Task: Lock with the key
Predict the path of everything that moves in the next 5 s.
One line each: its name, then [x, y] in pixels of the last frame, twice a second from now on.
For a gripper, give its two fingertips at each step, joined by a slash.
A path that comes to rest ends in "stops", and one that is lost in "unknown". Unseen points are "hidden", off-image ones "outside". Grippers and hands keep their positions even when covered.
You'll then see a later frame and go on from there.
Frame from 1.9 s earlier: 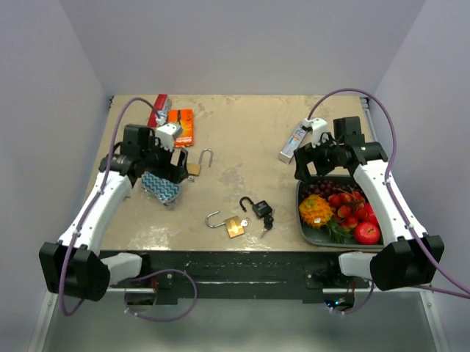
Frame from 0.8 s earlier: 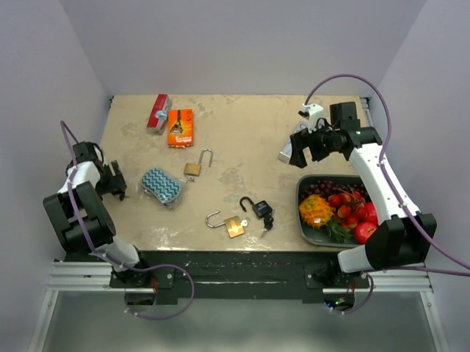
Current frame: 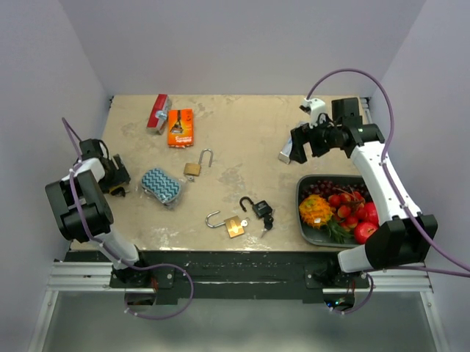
yellow padlock: [117, 186] [123, 180] [169, 130] [227, 110] [235, 111] [236, 111] [236, 110] [236, 110] [249, 111] [250, 145] [245, 164]
small silver keys on a ring: [126, 192] [131, 189] [176, 139] [234, 123] [237, 122] hidden hidden [239, 125] [258, 123] [263, 152] [259, 169]
robot's left gripper: [108, 191]/[126, 183] [118, 184]/[129, 179] [154, 117]/[163, 111] [225, 109]/[234, 102] [232, 111]/[241, 103] [236, 113]/[243, 104] [237, 111]/[243, 101] [230, 116]/[238, 100] [185, 118]/[203, 110] [203, 138]/[208, 162] [234, 157]/[233, 177]
robot's right gripper: [291, 157]/[311, 146] [288, 153]/[308, 143] [276, 130]/[297, 124] [255, 114]/[276, 111] [239, 119]/[260, 115] [236, 111]/[252, 109] [235, 109]/[246, 109] [233, 112]/[239, 112] [250, 109]/[256, 108] [252, 150]/[254, 145] [249, 166]/[250, 161]

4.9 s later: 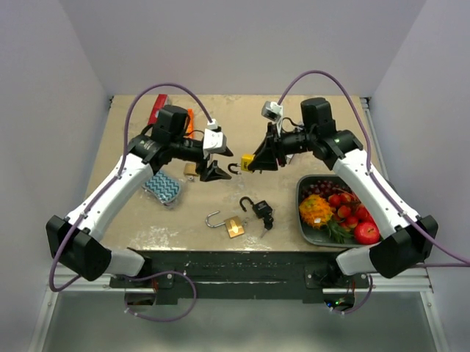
robot's left gripper: [232, 155]/[231, 176] [237, 167]/[236, 175] [235, 172]/[235, 173] [232, 173]/[232, 174] [235, 170]/[235, 171] [237, 171]/[237, 172] [237, 171]/[237, 172] [239, 168]/[239, 169] [241, 167]/[240, 168] [240, 163]/[239, 175] [233, 172]/[232, 180]
robot's right gripper: [249, 166]/[250, 160] [248, 167]/[249, 161] [247, 171]/[251, 152] [258, 161]/[267, 136] [253, 182]/[255, 161] [249, 178]/[250, 167] [248, 177]/[249, 167] [255, 178]/[257, 165] [253, 176]/[254, 164] [251, 173]/[252, 165] [250, 173]/[251, 164]

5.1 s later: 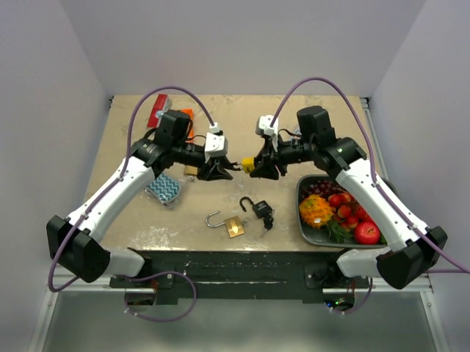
yellow padlock: [247, 165] [247, 166] [247, 167] [246, 168] [246, 168] [237, 171] [236, 171] [237, 172] [238, 172] [235, 174] [226, 176]
small silver keys on a ring: hidden hidden hidden hidden hidden hidden [248, 174] [250, 176] [250, 177] [255, 168] [271, 140]
robot's left gripper: [233, 168]/[233, 177] [235, 170]/[235, 171] [238, 172]/[238, 174] [242, 173]/[242, 174] [241, 174]/[242, 175] [228, 173]/[228, 174] [227, 173]/[227, 174] [230, 175]/[230, 176] [231, 174]/[230, 175] [226, 174]/[226, 175] [217, 179]/[217, 180]
robot's right gripper: [250, 174]/[251, 165] [250, 175]/[251, 166] [250, 176]/[251, 167] [247, 177]/[248, 168] [246, 178]/[248, 169] [254, 176]/[257, 155] [263, 177]/[266, 161] [250, 174]/[251, 168] [248, 174]/[249, 170] [257, 166]/[257, 165] [272, 133]/[272, 132]

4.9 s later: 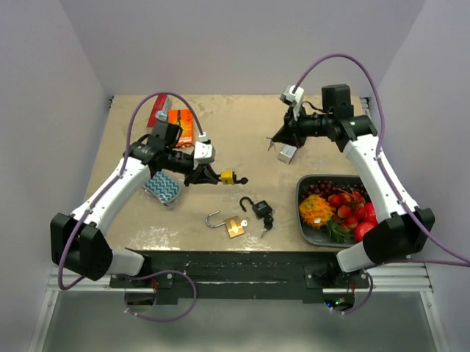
yellow padlock: [227, 177] [217, 161] [216, 157] [216, 158] [217, 156] [230, 162] [246, 190] [249, 196] [249, 197] stops
small silver keys on a ring: [272, 144] [270, 112] [277, 122] [278, 121] [278, 120] hidden [278, 120] stops
robot's left gripper: [218, 180]/[218, 181] [209, 167]/[209, 168] [208, 163]/[208, 164] [207, 164]/[208, 165] [208, 162]/[209, 163] [218, 161]/[218, 162] [236, 191]/[235, 192] [241, 196]/[240, 197] [241, 196]/[241, 197] stops
robot's right gripper: [273, 139]/[273, 139] [271, 110]/[272, 110] [278, 117]/[279, 117] [278, 115]/[280, 114] [272, 112]/[281, 108] [271, 135]/[278, 113] [279, 194]/[270, 166] [273, 207]/[261, 176] [265, 205]/[254, 178] [261, 204]/[252, 184] [259, 207]/[249, 188]

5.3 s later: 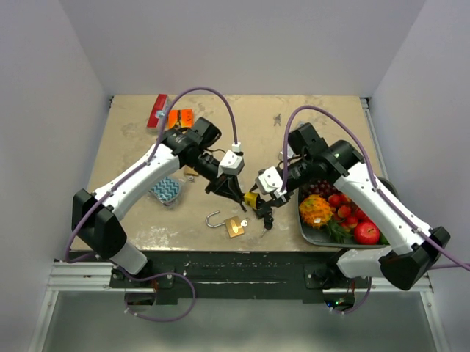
yellow padlock: [250, 200] [250, 206] [249, 205] [245, 193] [241, 186] [244, 176] [244, 174] [245, 175] [246, 177] [247, 175] hidden
robot's left gripper: [243, 200]/[242, 201] [243, 206]/[242, 207] [241, 205]/[240, 207] [237, 194]/[236, 195] [232, 188]/[232, 189] [236, 180]/[235, 181] [237, 177]/[237, 178] [237, 181]/[237, 182] stops
robot's right gripper: [258, 206]/[250, 192] [259, 210]/[251, 198] [257, 208]/[252, 199] [256, 193]/[252, 182] [265, 167]/[264, 154] [259, 174]/[259, 171] [257, 174]/[257, 172] [253, 177]/[253, 175] [260, 186]/[262, 160] [250, 192]/[246, 163] [248, 185]/[243, 163]

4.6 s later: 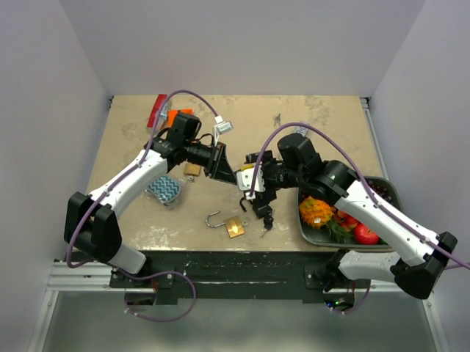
yellow padlock: [247, 175] hidden hidden hidden hidden hidden hidden hidden [262, 120] stops
robot's left gripper: [238, 181]/[239, 182] [239, 182]/[239, 182] [238, 181]/[239, 181] [193, 139]/[206, 145] [144, 127]/[166, 128] [142, 138]/[165, 138] [143, 139]/[166, 139] [144, 141]/[166, 141] [143, 135]/[166, 139] [138, 116]/[163, 122] [142, 126]/[165, 131]
robot's right gripper: [249, 191]/[245, 163] [246, 183]/[242, 163] [245, 181]/[241, 167] [248, 157]/[251, 144] [252, 121]/[263, 116] [257, 122]/[268, 120] [258, 120]/[268, 119] [255, 117]/[269, 117] [245, 106]/[267, 104] [257, 101]/[281, 89] [259, 185]/[278, 171]

